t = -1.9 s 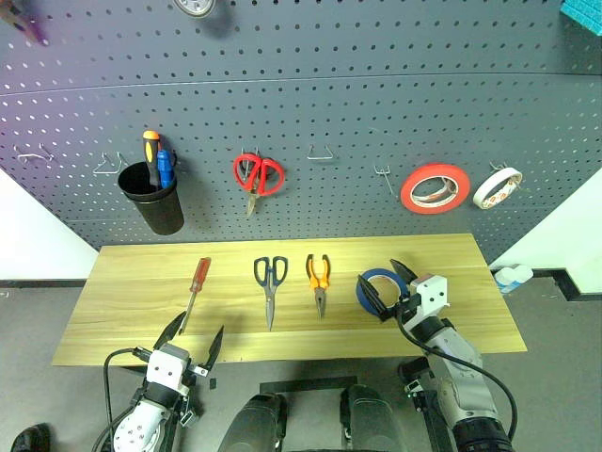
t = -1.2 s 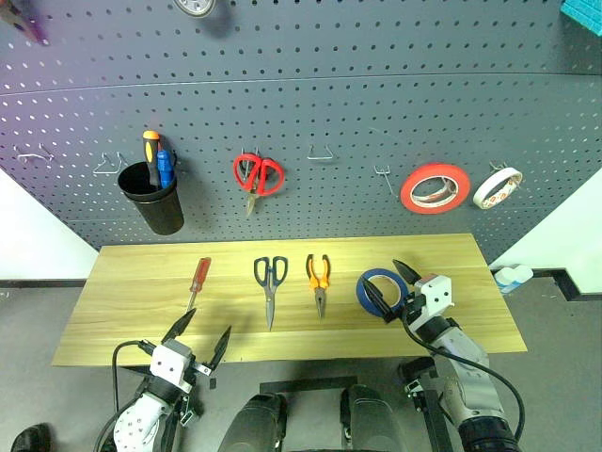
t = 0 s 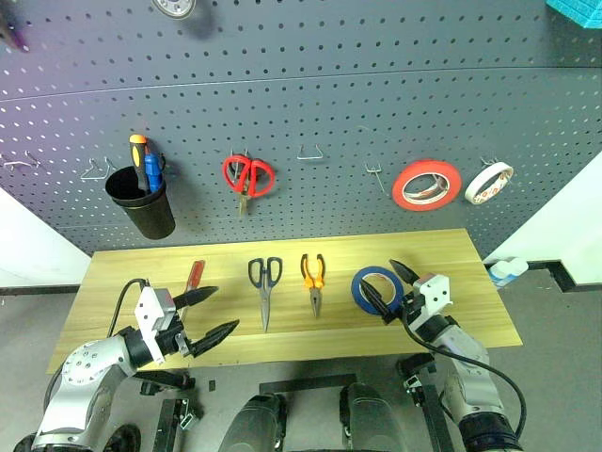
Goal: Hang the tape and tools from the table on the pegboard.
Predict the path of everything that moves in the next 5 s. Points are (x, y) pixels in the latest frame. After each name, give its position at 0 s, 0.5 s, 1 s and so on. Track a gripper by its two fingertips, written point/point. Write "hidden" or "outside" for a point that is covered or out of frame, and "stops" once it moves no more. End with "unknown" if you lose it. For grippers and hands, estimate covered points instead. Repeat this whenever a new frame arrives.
blue tape roll: (376, 290) (376, 289) (378, 286) (379, 283) (380, 281) (383, 282) (383, 282) (378, 282) (382, 270) (393, 253) (396, 225)
blue-handled scissors: (265, 287) (265, 285) (265, 282) (264, 278) stops
red-handled screwdriver: (190, 292) (189, 290) (188, 285) (185, 282) stops
left gripper: (219, 288)/(240, 320) (217, 282)/(238, 315) (218, 276)/(240, 310) (220, 277)/(244, 311) (218, 279)/(242, 312) (216, 282)/(239, 317) (223, 284)/(242, 325) (224, 282)/(243, 323) (224, 277)/(244, 317) (226, 273)/(247, 312) (227, 271)/(247, 310)
right gripper: (359, 278)/(389, 259) (354, 290)/(379, 266) (350, 306)/(373, 279) (357, 313)/(379, 288) (362, 316)/(382, 292) (363, 315)/(381, 291) (364, 311)/(379, 293) (371, 305)/(376, 297) (367, 288)/(376, 281) (372, 268)/(383, 261) (373, 240)/(385, 234)

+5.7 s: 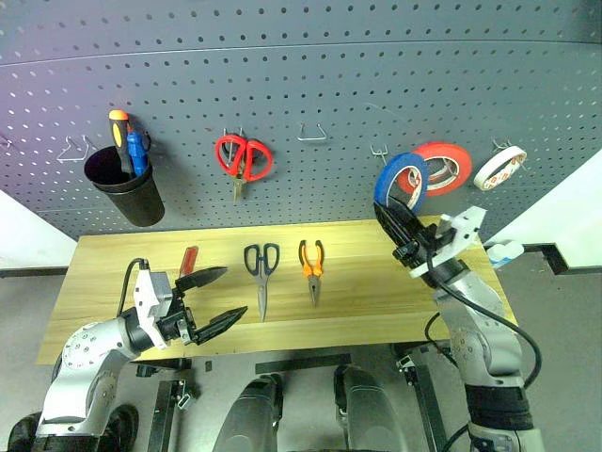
blue tape roll: (401, 186) (382, 179) (380, 178) (385, 175) (388, 177) stops
left gripper: (228, 268)/(248, 306) (229, 271)/(251, 308) (222, 271)/(244, 308) (207, 271)/(231, 306) (198, 277)/(226, 313) (200, 279)/(227, 313) (201, 279)/(229, 314) (199, 283)/(228, 319) (195, 287)/(224, 324) stops
right gripper: (374, 202)/(388, 197) (360, 212)/(384, 199) (338, 235)/(371, 218) (314, 259)/(350, 247) (309, 263)/(327, 242) (306, 262)/(330, 244) (303, 266)/(329, 252) (300, 269)/(329, 260) (301, 271)/(329, 263) (305, 272)/(326, 266) (310, 271)/(322, 267)

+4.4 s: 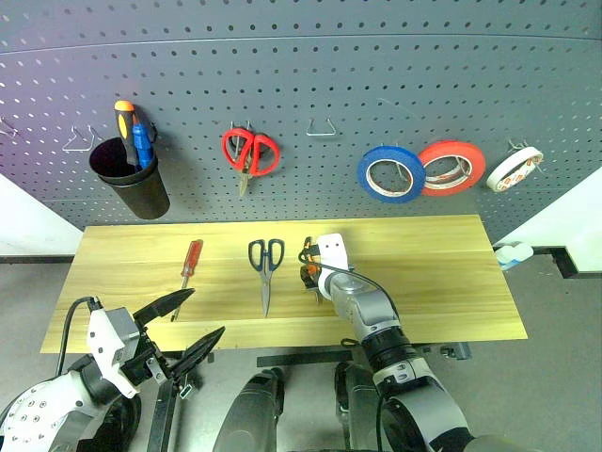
blue tape roll: (391, 174) (389, 173) (389, 173) (395, 173) (392, 172) (388, 176) (382, 180) (370, 180) stops
orange and black pliers: (317, 268) (318, 266) (314, 266) (315, 253) (327, 222) (335, 178) (321, 137) (301, 103) (302, 83) (309, 80) (311, 89)
left gripper: (195, 289)/(225, 327) (194, 288)/(225, 325) (195, 284)/(225, 321) (197, 276)/(227, 312) (197, 263)/(227, 297) (187, 247)/(220, 274) (181, 228)/(218, 255) (181, 230)/(218, 257) (181, 238)/(217, 264) (179, 244)/(217, 270) (179, 246)/(217, 273)
right gripper: (303, 272)/(327, 266) (311, 271)/(323, 267) (307, 269)/(320, 266) (304, 254)/(325, 249) (316, 225)/(338, 220) (322, 186)/(346, 180) (307, 147)/(333, 141) (286, 112)/(313, 106) (285, 89)/(314, 88) (291, 84)/(321, 84) (294, 94)/(325, 93)

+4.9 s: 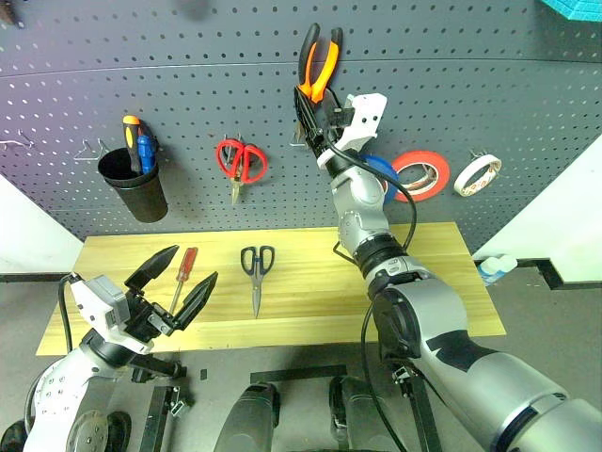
blue tape roll: (369, 180) (368, 179) (368, 179) (369, 179) (367, 178) (368, 176) (372, 165) (373, 159) stops
orange and black pliers: (313, 83) (304, 113) (302, 118) (300, 123) (301, 125) (300, 121) (299, 105) (299, 98) (299, 93) stops
blue-handled scissors: (257, 276) (255, 276) (255, 276) (254, 275) (255, 275) (254, 273) (252, 265) (251, 261) stops
red-handled screwdriver: (182, 280) (180, 280) (179, 280) (179, 280) (180, 278) (178, 276) (172, 271) (170, 268) stops
left gripper: (179, 246)/(217, 272) (180, 249)/(218, 275) (182, 249)/(220, 275) (184, 249)/(221, 274) (187, 244)/(223, 270) (173, 265)/(219, 271) (183, 276)/(234, 273) (199, 273)/(248, 271) (215, 269)/(262, 267) (225, 268)/(260, 266) (236, 267)/(256, 266)
right gripper: (295, 87)/(326, 88) (288, 122)/(317, 115) (299, 114)/(337, 105) (311, 105)/(357, 94) (306, 187)/(343, 168) (316, 256)/(339, 229) (321, 266)/(343, 240) (321, 263)/(345, 237) (322, 258)/(347, 233) stops

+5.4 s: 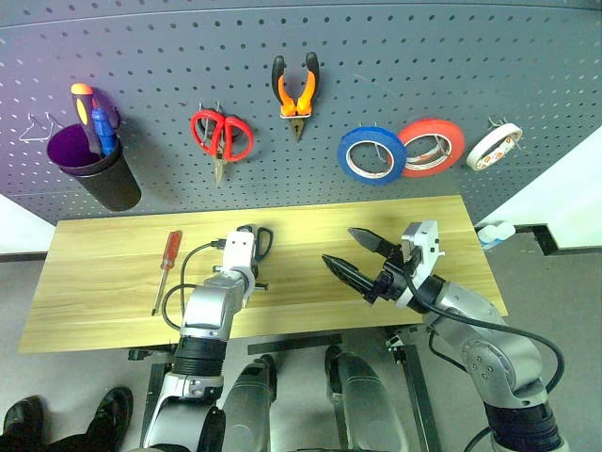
blue tape roll: (372, 155) (373, 155) (374, 154) (372, 153) (373, 153) (364, 152) (359, 151) stops
orange and black pliers: (295, 93) (297, 92) (298, 90) (298, 89) (298, 89) (289, 90) (284, 90) stops
blue-handled scissors: (250, 259) (251, 252) (251, 243) (241, 237) (224, 224) (223, 207) (218, 192) (207, 183) (203, 180) (202, 177) (205, 174)
left gripper: (244, 266)/(253, 266) (244, 261)/(253, 261) (244, 253)/(253, 254) (235, 246)/(245, 249) (215, 234)/(229, 238) (212, 219)/(227, 223) (206, 205)/(221, 210) (195, 200)/(210, 204) (195, 196)/(208, 200) (198, 192)/(210, 196) (203, 189)/(214, 192)
right gripper: (322, 254)/(348, 229) (329, 263)/(353, 234) (338, 272)/(359, 240) (355, 282)/(372, 243) (364, 256)/(383, 218) (372, 260)/(389, 220) (377, 262)/(394, 223) (377, 262)/(393, 223) (375, 259)/(393, 222) (371, 259)/(389, 223) (368, 257)/(388, 221)

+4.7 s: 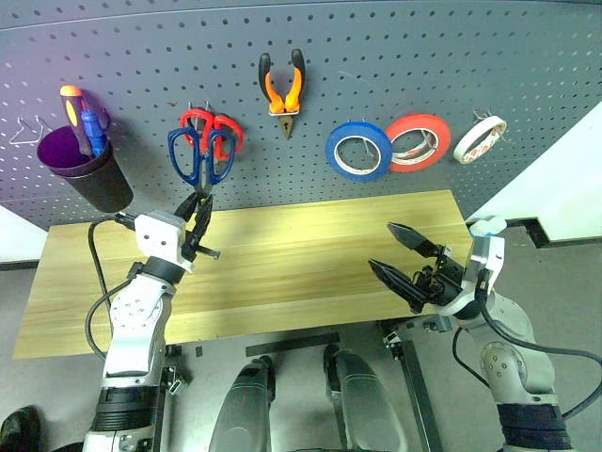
blue tape roll: (358, 151) (357, 152) (349, 151) (347, 152) (353, 153) (355, 145) (354, 136) (351, 134) (354, 134) (357, 143) (356, 161)
orange and black pliers: (283, 90) (282, 92) (273, 93) (271, 96) (276, 96) (275, 85) (268, 71) (264, 68) (266, 68) (276, 80) (284, 106)
blue-handled scissors: (202, 175) (207, 173) (202, 163) (202, 166) (206, 166) (203, 160) (194, 154) (188, 153) (188, 153) (200, 158) (217, 171)
red-handled screwdriver: hidden hidden hidden hidden (158, 274) (155, 271) (148, 268) (157, 269) (165, 274) (174, 252) (170, 244)
left gripper: (199, 191)/(212, 194) (205, 187)/(216, 190) (180, 198)/(222, 203) (169, 234)/(210, 241) (115, 266)/(163, 264) (115, 266)/(167, 263) (123, 263)/(176, 262) (153, 260)/(165, 261) (161, 265)/(172, 266) (170, 246)/(183, 248) (167, 236)/(182, 239)
right gripper: (369, 260)/(388, 223) (368, 255)/(388, 220) (368, 254)/(388, 219) (360, 264)/(374, 221) (351, 275)/(362, 228) (363, 286)/(378, 241) (373, 290)/(391, 247) (378, 288)/(397, 246) (377, 276)/(395, 234) (365, 274)/(380, 232) (358, 267)/(369, 222)

